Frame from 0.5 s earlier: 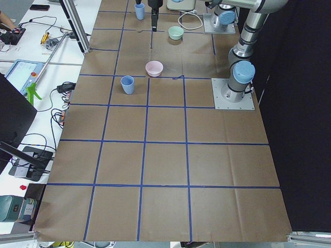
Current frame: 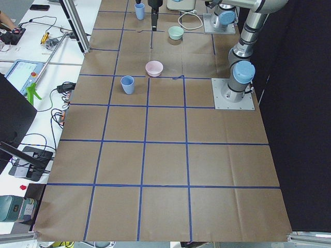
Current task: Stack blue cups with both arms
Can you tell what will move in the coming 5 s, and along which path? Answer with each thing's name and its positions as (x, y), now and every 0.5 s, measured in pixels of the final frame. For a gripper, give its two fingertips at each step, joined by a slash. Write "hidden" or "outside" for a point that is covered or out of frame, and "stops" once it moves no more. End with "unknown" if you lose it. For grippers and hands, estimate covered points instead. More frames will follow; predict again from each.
blue cup: (128, 85) (128, 85) (128, 85) (128, 85) (128, 85) (128, 84) (128, 80) (128, 76) (130, 66) (133, 52) (134, 45)
blue cup: (140, 11) hidden hidden hidden hidden (140, 11) (140, 11) (141, 11) (145, 9) (151, 6) (154, 4)
right gripper: (154, 31)/(154, 28) (150, 37)/(150, 35) (146, 44)/(146, 41) (141, 54)/(141, 51) (135, 67)/(135, 64) (130, 79)/(129, 76) (129, 75)/(129, 72) (128, 70)/(128, 68) (130, 60)/(130, 58) (133, 46)/(133, 44) (135, 39)/(135, 37)

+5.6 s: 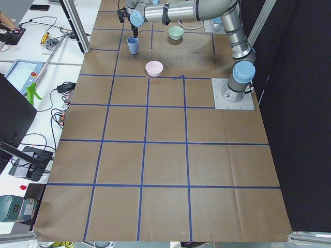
blue cup: (155, 2) hidden hidden hidden (133, 32) (133, 34) (133, 37) (133, 40) stops
right gripper: (136, 38)/(136, 36) (140, 30)/(140, 27) (145, 31)/(145, 29) (149, 33)/(149, 31) (154, 35)/(154, 33) (155, 36)/(155, 33) stops

